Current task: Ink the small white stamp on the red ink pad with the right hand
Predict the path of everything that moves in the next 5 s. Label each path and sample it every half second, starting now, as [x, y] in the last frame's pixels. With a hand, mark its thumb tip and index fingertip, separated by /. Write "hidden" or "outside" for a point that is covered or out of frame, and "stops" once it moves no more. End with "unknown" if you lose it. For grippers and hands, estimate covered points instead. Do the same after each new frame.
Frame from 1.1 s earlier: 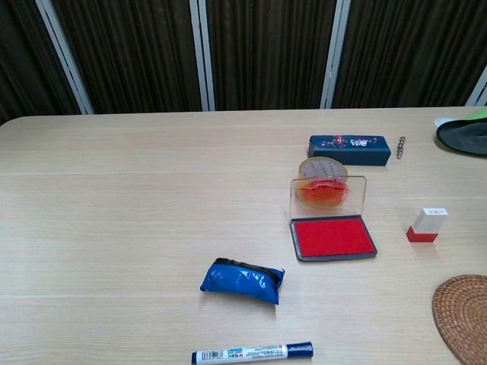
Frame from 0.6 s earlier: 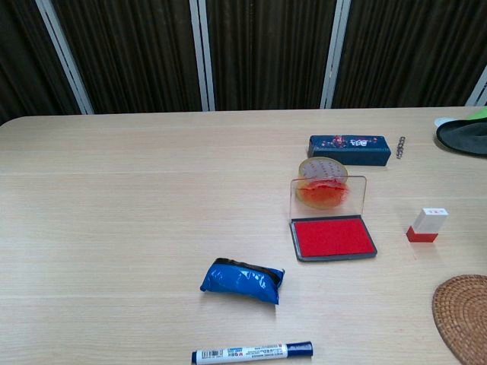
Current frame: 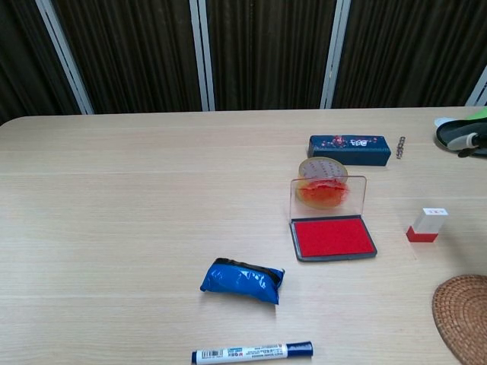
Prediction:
small white stamp with red base: [427, 226] [427, 226] [427, 226] [427, 226] [427, 225] [419, 222] [379, 204] [337, 217] [335, 221] [340, 224] [340, 228]
right robot hand: [485, 205]/[448, 147] [463, 230]/[436, 188] [436, 226]/[422, 202] [425, 224]/[416, 207] [423, 223]/[417, 211] [413, 219]/[409, 208] [374, 202]/[368, 192] [333, 216]/[326, 206] [331, 220]/[324, 210] [335, 223]/[329, 213] [335, 227]/[329, 217]

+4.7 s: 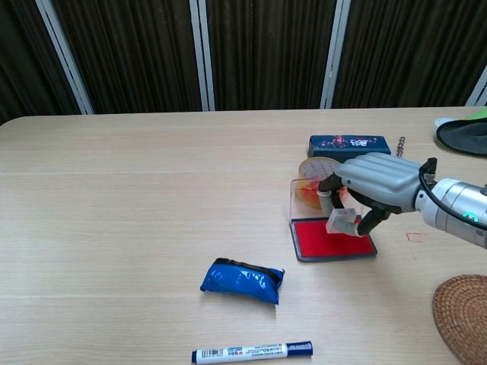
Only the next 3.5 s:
small white stamp with red base: [339, 226] [340, 229] [352, 189] [388, 206] [417, 220] [419, 226] stops
right robot hand: [335, 225]/[329, 215] [335, 228]/[329, 218] [348, 189]/[342, 178] [384, 205]/[378, 194] [413, 219]/[408, 208] [418, 226]/[410, 211] [426, 221]/[406, 190] outside

